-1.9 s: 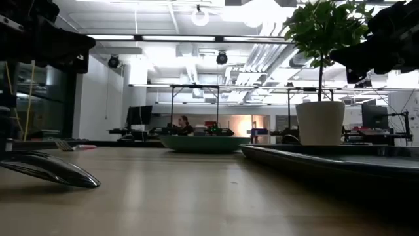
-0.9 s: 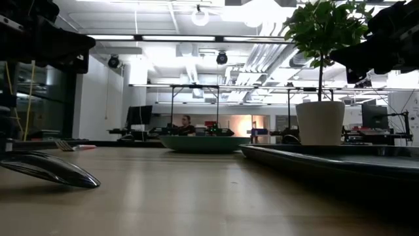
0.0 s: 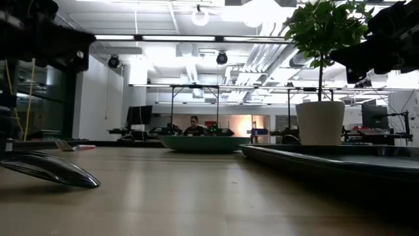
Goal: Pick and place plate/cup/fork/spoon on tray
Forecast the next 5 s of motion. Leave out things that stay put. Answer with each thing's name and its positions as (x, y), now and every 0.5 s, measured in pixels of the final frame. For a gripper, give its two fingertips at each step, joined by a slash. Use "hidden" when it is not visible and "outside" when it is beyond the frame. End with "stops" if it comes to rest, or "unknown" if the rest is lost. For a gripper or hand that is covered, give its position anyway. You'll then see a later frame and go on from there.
green plate: (205, 144) (205, 144) (205, 144) (205, 144) (203, 142) (193, 132) (119, 113) (99, 129) (102, 133) (103, 138) (103, 139)
robot's left gripper: (93, 34)/(93, 34) outside (168, 50)/(169, 49) (187, 110)/(186, 111) (190, 146)/(188, 153) (182, 135)/(182, 136) (129, 109)/(129, 109) (109, 130)/(109, 130) (112, 129)/(115, 132) (125, 122)/(133, 123) (194, 53)/(201, 42)

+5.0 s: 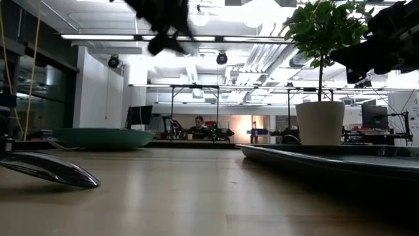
dark metal tray: (360, 168) (360, 168) (360, 168) (360, 168) (360, 168) (360, 168) (360, 168) (352, 168) (333, 168) (314, 168) (314, 168)
robot's left gripper: (194, 53)/(201, 42) (189, 6)/outside outside outside stops
robot's right gripper: (330, 59)/(330, 59) (330, 44)/(330, 44) (330, 6)/(330, 6) (296, 34)/(297, 38) (356, 103)/(366, 114) (398, 129)/(413, 135) outside outside outside (350, 161)/(350, 161) (404, 125)/(404, 125)

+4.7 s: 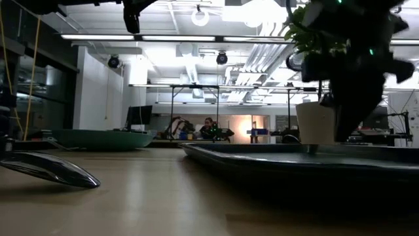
dark metal tray: (314, 168) (314, 168) (314, 168) (304, 166) (289, 163) (280, 161) (280, 161) (270, 161) (265, 159) (267, 158) (268, 158)
robot's left gripper: outside outside outside outside (174, 7)/outside (193, 87)/(194, 85) (176, 152)/(176, 152) (159, 162)/(159, 162) (220, 134)/(220, 134) (184, 118)/(184, 118) (173, 163)/(173, 163)
robot's right gripper: (342, 140)/(342, 140) outside outside outside (341, 153)/(341, 153) (350, 103)/(350, 103) (361, 144)/(361, 144) (380, 170)/(380, 170) (351, 157)/(351, 157) (346, 125)/(346, 125) (385, 164)/(385, 164)

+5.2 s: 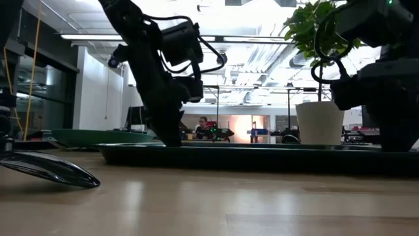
green plate: (102, 140) (102, 140) (102, 140) (102, 140) (102, 140) (102, 140) (103, 140) (116, 117) (160, 63) (237, 76) (257, 123)
dark metal tray: (268, 158) (255, 160) (268, 157) stops
robot's left gripper: (172, 165)/(172, 165) (167, 164)/(167, 164) (178, 159)/(178, 159) (178, 124)/(178, 124) (130, 103)/(132, 102) (116, 129)/(121, 131) (108, 147)/(109, 151) (123, 110)/(123, 110) (158, 52)/(158, 52) (228, 71)/(228, 71) (233, 127)/(233, 127)
robot's right gripper: (392, 167)/(392, 167) (379, 158)/(379, 158) (397, 163)/(397, 163) (386, 144)/(386, 144) (333, 100)/(333, 100) (325, 100)/(325, 100) (323, 101)/(323, 101) (318, 97)/(318, 97) (299, 13)/(299, 13) (305, 4)/(305, 4) (303, 11)/(303, 11)

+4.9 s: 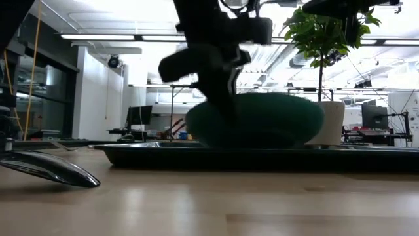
green plate: (254, 122) (270, 128) (272, 142) stops
robot's left gripper: (232, 121)/(232, 121) (246, 132)/(243, 134) (247, 130)/(240, 136) (218, 67)/(216, 61) outside outside outside outside outside outside outside
robot's right gripper: (303, 11)/(303, 11) (303, 12)/(303, 12) (303, 16)/(303, 16) (302, 9)/(302, 9) (299, 7)/(299, 7) (296, 1)/(296, 1) (296, 0)/(296, 1) outside outside/(291, 1) (331, 95)/(335, 102) (344, 138)/(344, 138)

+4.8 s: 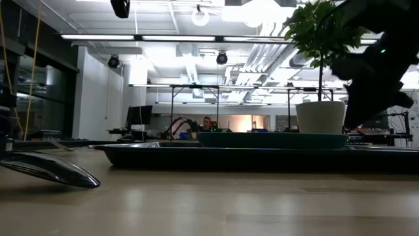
green plate: (272, 142) (271, 142) (260, 142) (253, 142) stops
black cup: hidden hidden hidden hidden hidden hidden hidden hidden (164, 5) (272, 24) (292, 77)
robot's left gripper: outside outside outside outside (150, 1)/outside outside outside outside outside (261, 16)/(261, 16) (282, 72)/(282, 72)
robot's right gripper: (345, 126)/(346, 126) (335, 140)/(335, 140) (322, 133)/(322, 133) (306, 6)/(306, 6) outside outside outside outside outside outside outside

